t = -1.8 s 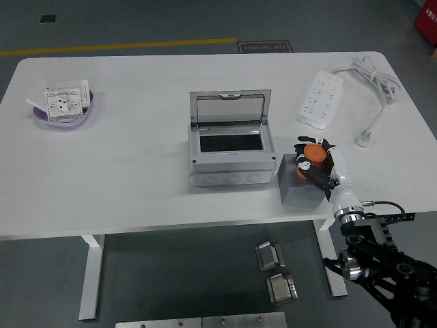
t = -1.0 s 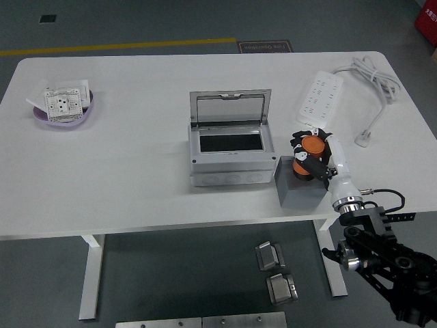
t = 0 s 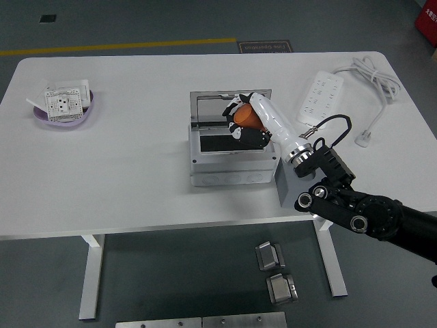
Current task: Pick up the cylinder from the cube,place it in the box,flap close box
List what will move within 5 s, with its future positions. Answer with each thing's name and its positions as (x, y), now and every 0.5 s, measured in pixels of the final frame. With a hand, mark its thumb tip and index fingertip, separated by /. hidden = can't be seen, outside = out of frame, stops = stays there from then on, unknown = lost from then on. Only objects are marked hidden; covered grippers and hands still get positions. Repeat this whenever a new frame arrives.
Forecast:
orange cylinder: (252, 122) (239, 128) (236, 131) (235, 134) (228, 148) stops
transparent hinged box lid: (230, 107) (230, 107) (230, 107) (230, 107) (230, 107) (230, 107) (230, 107) (230, 107) (230, 109) (230, 117) (231, 135)
white and black robot hand: (230, 122)/(223, 115) (217, 133)/(210, 125) (212, 136)/(205, 129) (209, 135)/(198, 115) (206, 146)/(198, 106) (207, 119)/(201, 75) (211, 98)/(208, 52) (224, 102)/(223, 64) (222, 117)/(219, 76) (216, 137)/(209, 95) (218, 153)/(212, 113)
human hand: outside outside outside outside outside outside outside outside (216, 63)/(226, 80) (217, 100)/(227, 115) (219, 103)/(228, 115)

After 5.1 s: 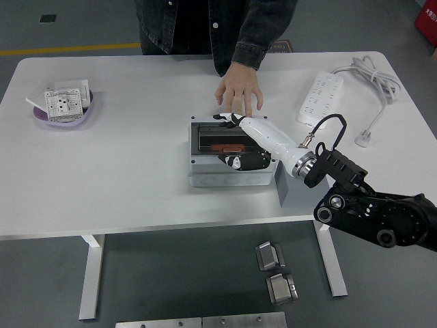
white and black robot hand: (218, 156)/(213, 117) (257, 134)/(259, 93) (313, 98)/(331, 56) outside outside outside outside outside outside outside outside
human hand: (219, 104)/(228, 115) (208, 81)/(219, 91) (94, 1)/(102, 3) outside outside outside outside outside outside outside outside

